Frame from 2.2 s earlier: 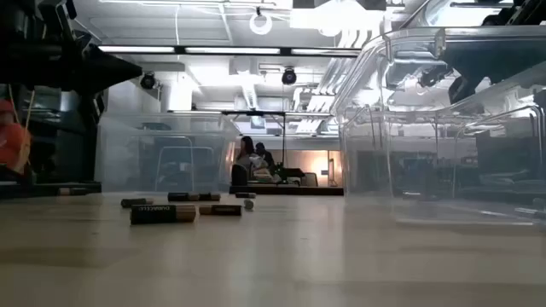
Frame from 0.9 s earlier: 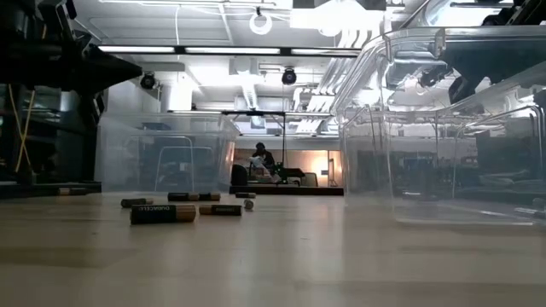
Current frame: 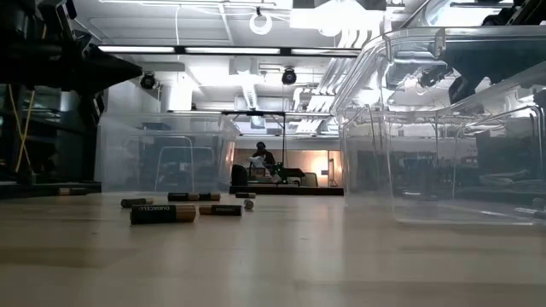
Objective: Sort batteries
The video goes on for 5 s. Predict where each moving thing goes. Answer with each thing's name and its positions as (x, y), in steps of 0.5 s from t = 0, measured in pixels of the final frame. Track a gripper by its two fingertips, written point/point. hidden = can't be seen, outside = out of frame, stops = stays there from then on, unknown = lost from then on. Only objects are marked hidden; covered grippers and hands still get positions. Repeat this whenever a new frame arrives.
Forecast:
black and copper battery: (136, 203) (136, 203) (136, 203) (136, 203) (136, 203) (136, 203) (136, 203) (136, 203) (154, 154) (187, 65) (183, 102)
robot's left gripper: (142, 73)/(142, 73) (142, 72)/(142, 72) (142, 73)/(142, 73) (142, 73)/(142, 73) (144, 54)/(144, 54) (173, 28)/(173, 28) (148, 144)/(152, 133) (134, 203)/(147, 201) (131, 200)/(132, 200) (197, 45)/(197, 45) (186, 103)/(189, 102)
robot's right gripper: (428, 50)/(428, 50) (428, 50)/(428, 50) (428, 50)/(428, 50) (428, 50)/(428, 50) (428, 50)/(428, 50) (428, 51)/(428, 51) (430, 24)/(430, 24) (425, 27)/(425, 27) (433, 8)/(433, 8) (425, 8)/(425, 8) outside

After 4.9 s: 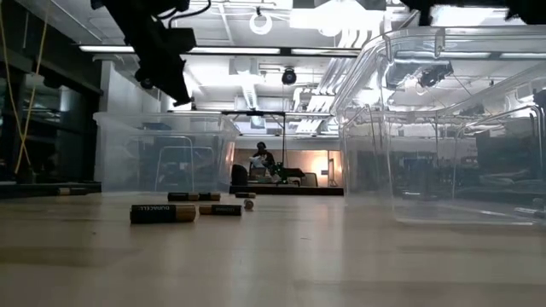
black and copper battery: (220, 210) (220, 210) (220, 210) (220, 210) (222, 209) (213, 78) (151, 86) (147, 175) (147, 193) stops
robot's left gripper: (186, 103)/(188, 102) (190, 47)/(193, 31) (202, 85)/(180, 78) (238, 178)/(225, 178) (225, 218)/(223, 219) (213, 47)/(213, 46) (155, 86)/(158, 85) (80, 85)/(88, 69) outside outside outside
robot's right gripper: outside outside (336, 8)/(339, 25) (354, 4)/(357, 20) (355, 8)/(358, 23) (347, 7)/(352, 20) outside/(341, 12) outside/(341, 13) (335, 7)/(343, 19) stops

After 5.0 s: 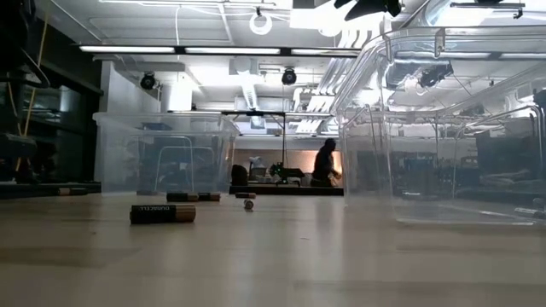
black and copper battery: (147, 193) (147, 193) (147, 193) (147, 193) (147, 193) (147, 193) (158, 193) (174, 194) stops
black and copper battery: (246, 195) (246, 195) (246, 195) (246, 195) (246, 195) (246, 195) (254, 195) (267, 195) (270, 195) stops
clear plastic bin: (166, 153) (166, 153) (166, 153) (166, 153) (166, 153) (166, 153) (179, 153) (198, 153) stops
robot's left gripper: outside outside outside (138, 66)/(141, 64) (157, 103)/(166, 100) (105, 101)/(115, 104) (114, 137)/(114, 137) (113, 128)/(113, 128) (92, 141)/(92, 141) (84, 171)/(84, 171) (83, 183)/(89, 185)
robot's right gripper: (335, 9)/(343, 21) (335, 9)/(344, 22) (335, 9)/(344, 22) (335, 8)/(344, 22) (335, 8)/(344, 22) (333, 15)/(343, 28) (330, 25)/(340, 37) (332, 24)/(342, 36) (332, 25)/(342, 36) (336, 28)/(345, 38) (336, 28)/(345, 39)

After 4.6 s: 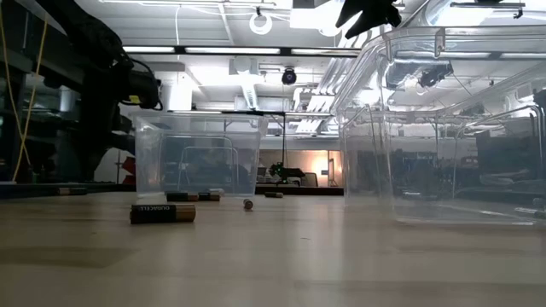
black and copper battery: (73, 192) (72, 192) (71, 192) (72, 192) (74, 192) (73, 192) (69, 192) (63, 193) (57, 194) (57, 194) (66, 193)
clear plastic bin: (198, 153) (197, 153) (196, 153) (198, 153) (201, 153) (203, 153) (206, 153) stops
robot's left gripper: (91, 172)/(91, 172) (83, 185)/(91, 188) (80, 188)/(92, 193) (72, 188)/(83, 193) (80, 168)/(92, 172) (75, 193)/(86, 196) (80, 197)/(85, 198) (94, 180)/(94, 180) (78, 163)/(79, 163) (55, 184)/(73, 184) (51, 199)/(66, 198)

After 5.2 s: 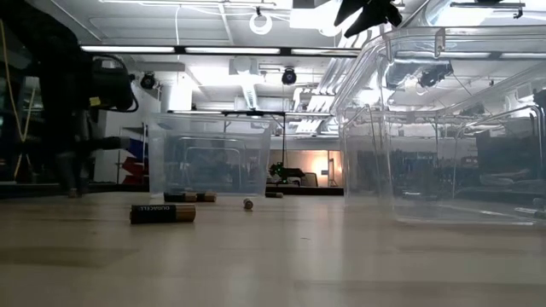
black and copper battery: (75, 193) (148, 93) (212, 158) (248, 193) stops
black and copper battery: (180, 197) (180, 197) (180, 197) (180, 197) (180, 197) (176, 198) (197, 123) hidden (215, 194) stops
black and copper battery: (201, 197) (201, 197) (201, 197) (201, 197) (201, 197) (201, 197) (201, 197) (201, 197) (201, 197) (197, 197) (185, 197)
robot's left gripper: (77, 193)/(81, 193) (149, 98)/(151, 97) (213, 98)/(219, 93) (184, 76)/(178, 67) (183, 178)/(177, 186) (184, 200)/(182, 204) (205, 111)/(205, 110) (214, 96)/(219, 95) (240, 111)/(229, 113) (205, 192)/(199, 198) (215, 149)/(214, 148)

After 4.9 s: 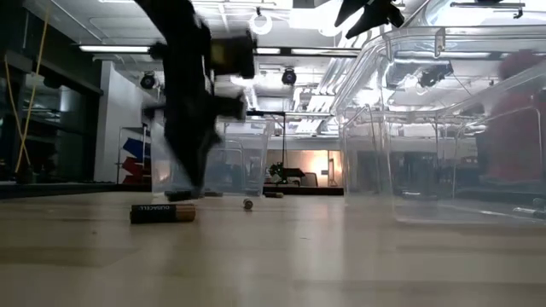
black and copper battery: (184, 195) (186, 205) (189, 213) (201, 211) (212, 209) hidden hidden (216, 194) stops
black and copper battery: (163, 214) (157, 215) (152, 216) (155, 215) (161, 212) (167, 209) (172, 206) (177, 204) (180, 202) (180, 190) (203, 127)
robot's left gripper: (200, 183)/(199, 183) (233, 75)/(233, 75) (183, 69)/(172, 58) (204, 161)/(182, 160) (222, 209)/(207, 220) (231, 101)/(231, 101) (207, 82)/(211, 82) (193, 73)/(192, 59) (182, 161)/(176, 165) (184, 211)/(183, 213) (231, 76)/(232, 76)
robot's right gripper: (335, 28)/(345, 39) (334, 27)/(345, 38) (334, 26)/(344, 38) outside/(336, 13) outside outside outside outside outside/(366, 1) outside/(368, 2) outside/(366, 6)

